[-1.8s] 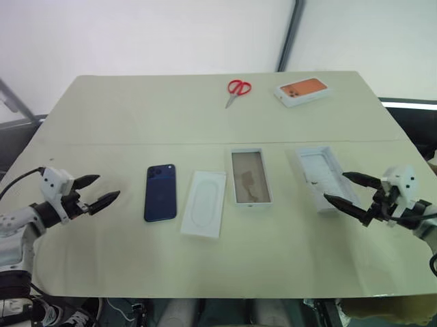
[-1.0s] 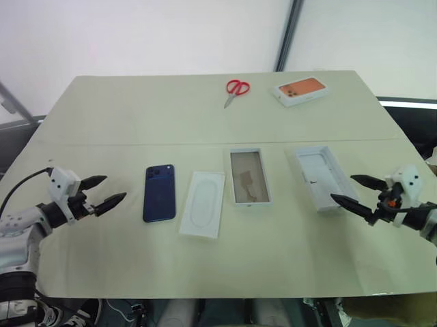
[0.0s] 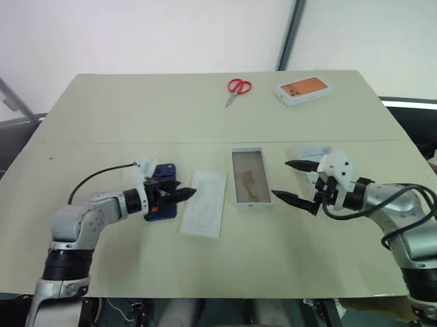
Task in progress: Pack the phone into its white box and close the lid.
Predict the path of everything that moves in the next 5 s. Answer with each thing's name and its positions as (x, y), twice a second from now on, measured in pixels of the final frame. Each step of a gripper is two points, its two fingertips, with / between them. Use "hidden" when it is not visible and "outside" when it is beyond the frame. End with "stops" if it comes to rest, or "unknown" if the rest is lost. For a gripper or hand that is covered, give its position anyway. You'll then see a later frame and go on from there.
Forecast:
white insert tray: (203, 204) (207, 205) (208, 206) (209, 207) (207, 199) (206, 178) (205, 166) (215, 162) (222, 169) (229, 178) (234, 185)
white box base with brown interior: (251, 177) (251, 177) (251, 177) (251, 177) (251, 177) (251, 178) (252, 181) (236, 186) stops
left gripper: (181, 183)/(197, 190) (208, 193)/(209, 197) (209, 199)/(205, 202) (200, 204)/(198, 205) (198, 197)/(196, 199) (197, 179)/(194, 180) (195, 168)/(192, 169) (203, 165)/(201, 167) (212, 168)/(210, 170) (221, 172)/(219, 174) (226, 177)/(223, 179)
right gripper: (285, 163)/(271, 191) (285, 165)/(271, 192) (285, 166)/(270, 192) (284, 166)/(269, 192) (282, 168)/(267, 194) (259, 180)/(251, 205) (247, 202)/(245, 212) (232, 206)/(231, 216) (246, 199)/(243, 213) (267, 190)/(263, 207) (282, 179)/(276, 199)

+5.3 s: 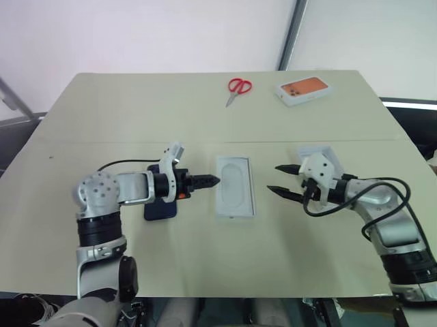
left gripper: (221, 179)/(218, 182) (196, 159)/(188, 158) (182, 169)/(175, 165) (182, 169)/(175, 165) (183, 170)/(175, 165) (185, 170)/(176, 165) (185, 170)/(177, 165) (184, 170)/(176, 166) (172, 172)/(166, 170) (145, 182)/(142, 186) (148, 190)/(145, 193)
right gripper: (274, 168)/(266, 186) (231, 174)/(230, 176) (223, 189)/(222, 191) (228, 188)/(227, 191) (235, 187)/(234, 190) (238, 186)/(237, 189) (236, 184)/(235, 187) (233, 183)/(232, 186) (220, 181)/(219, 183) (185, 171)/(184, 173) (178, 186)/(178, 189)

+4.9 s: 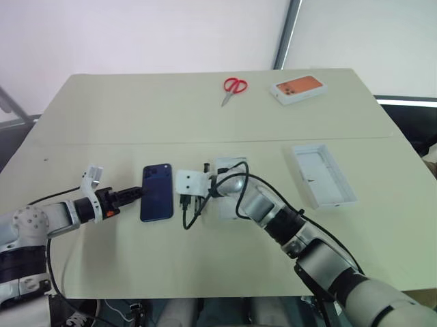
dark blue phone: (158, 193) (165, 191) (165, 189) (167, 186) (171, 183) (175, 181) (181, 182) (177, 172) (173, 162) (188, 174) (207, 187)
white insert tray: (237, 187) (237, 187) (237, 187) (237, 187) (237, 187) (236, 188) (232, 189) (225, 190) (217, 191) stops
white box base with brown interior: (237, 189) (237, 189) (237, 189) (237, 189) (237, 189) (236, 189) (232, 190) (225, 192) (217, 193) (217, 193) (218, 196)
left gripper: (145, 190)/(143, 193) (156, 187)/(154, 193) (168, 187)/(163, 194) (170, 186)/(166, 191) (173, 182)/(169, 188) (177, 181)/(173, 187) (183, 182)/(179, 187) (179, 173)/(175, 178) (175, 163)/(172, 168) (191, 174)/(187, 180) (210, 189)/(206, 194)
right gripper: (178, 185)/(178, 189) (180, 188)/(180, 191) (180, 189)/(180, 192) (196, 191)/(196, 204) (215, 193)/(216, 219) (228, 197)/(231, 228) (231, 208)/(232, 223) (224, 213)/(223, 222) (213, 207)/(209, 225) (230, 189)/(223, 218) (272, 170)/(262, 196)

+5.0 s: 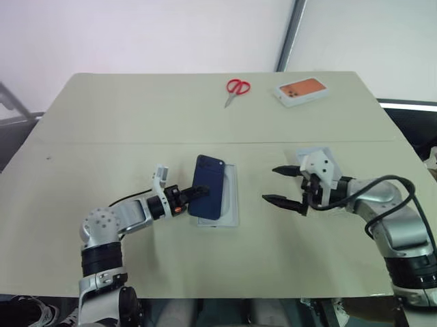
dark blue phone: (207, 187) (222, 192) (220, 193) (219, 194) (240, 193) (263, 191) (268, 191) (261, 189) stops
white box base with brown interior: (218, 196) (222, 195) (220, 195) (219, 196) (240, 194) (264, 193) (268, 193) (261, 189) stops
white box lid with blue phone picture: (326, 178) (326, 178) (326, 178) (326, 178) (332, 181) (337, 184) (337, 184) (331, 180) stops
left gripper: (210, 189)/(206, 194) (216, 180)/(210, 191) (202, 178)/(198, 184) (187, 181)/(184, 183) (215, 188)/(213, 190) (243, 193)/(242, 195) (248, 191)/(247, 193) (230, 181)/(229, 183) (217, 170)/(220, 188) (209, 164)/(214, 193) (209, 164)/(214, 193)
right gripper: (272, 170)/(262, 196) (265, 171)/(255, 198) (259, 174)/(251, 193) (249, 184)/(247, 189) (264, 189)/(263, 193) (282, 193)/(281, 196) (287, 194)/(287, 197) (293, 181)/(292, 183) (308, 179)/(299, 193) (317, 179)/(302, 201) (315, 179)/(302, 202)

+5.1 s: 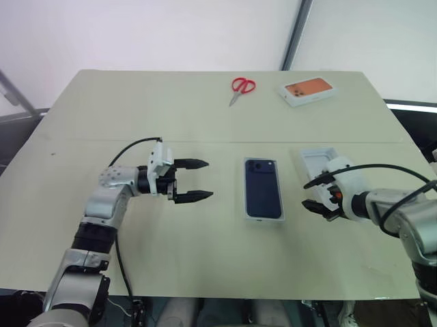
dark blue phone: (261, 189) (261, 189) (261, 189) (261, 189) (261, 189) (258, 187) (253, 186) (252, 186) (255, 187) stops
white box lid with blue phone picture: (331, 180) (329, 179) (327, 178) (328, 179) (311, 154) (262, 123) (228, 148) (224, 170) (234, 177) (247, 184) (249, 186)
left gripper: (209, 164)/(214, 193) (212, 168)/(217, 197) (215, 168)/(220, 198) (214, 170)/(220, 199) (211, 164)/(219, 191) (202, 149)/(214, 169) (197, 145)/(212, 162) (206, 152)/(217, 165) (224, 163)/(231, 170) (244, 174)/(247, 176) (237, 181)/(239, 184)
right gripper: (315, 179)/(302, 202) (307, 179)/(295, 178) (311, 188)/(291, 189) (309, 187)/(307, 186) (297, 163)/(294, 161) (256, 134)/(253, 131) (226, 156)/(223, 152) (230, 171)/(227, 167) (252, 168)/(250, 164) (279, 161)/(276, 157) (277, 167)/(274, 165)

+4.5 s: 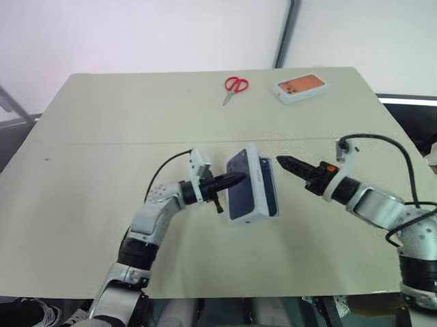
white box lid with blue phone picture: (247, 184) (249, 186) (250, 188) (252, 190) (253, 189) (256, 188) (262, 187) (266, 185) (264, 186) (263, 186) (260, 187)
left gripper: (244, 174)/(247, 176) (237, 181)/(239, 184) (230, 189)/(232, 191) (228, 193)/(230, 195) (239, 187)/(241, 189) (239, 186)/(241, 188) (238, 186)/(240, 188) (242, 181)/(244, 183) (240, 180)/(242, 182) (239, 168)/(241, 170) (251, 182)/(255, 187)
right gripper: (279, 161)/(276, 157) (277, 167)/(274, 165) (275, 173)/(273, 173) (274, 178)/(272, 180) (275, 179)/(273, 181) (278, 177)/(276, 179) (281, 174)/(279, 176) (285, 176)/(283, 178) (285, 181)/(283, 183) (291, 162)/(289, 164) (275, 191)/(270, 197)

